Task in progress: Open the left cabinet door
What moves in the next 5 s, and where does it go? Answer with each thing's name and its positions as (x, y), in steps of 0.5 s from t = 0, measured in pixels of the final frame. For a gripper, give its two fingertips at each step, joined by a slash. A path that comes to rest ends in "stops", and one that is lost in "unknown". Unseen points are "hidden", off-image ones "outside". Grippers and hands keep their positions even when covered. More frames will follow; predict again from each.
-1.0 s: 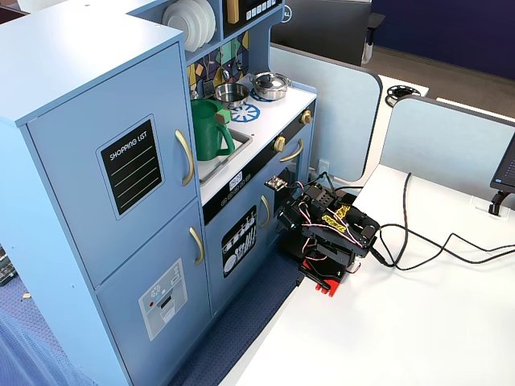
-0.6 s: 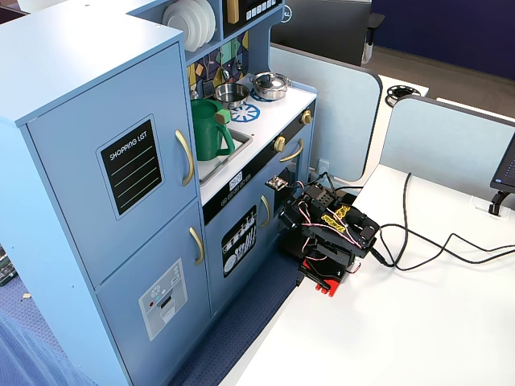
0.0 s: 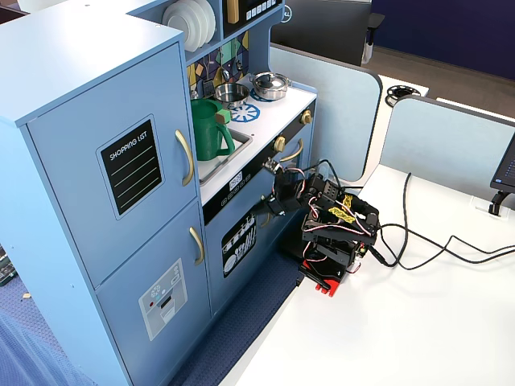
blue cabinet door with shopping list: (121, 159) (121, 159) (121, 159) (121, 159) (128, 162) (139, 170) (141, 171) (141, 171) (149, 182) (156, 199) (156, 199)
black robot gripper: (249, 211)/(252, 216) (220, 170)/(218, 182) (205, 166)/(203, 182) (192, 161)/(191, 179) (185, 166)/(188, 188) (201, 177)/(205, 201) (236, 151)/(237, 175) (231, 141)/(231, 161) (225, 163)/(227, 184) (228, 186)/(232, 206) (248, 187)/(253, 195)

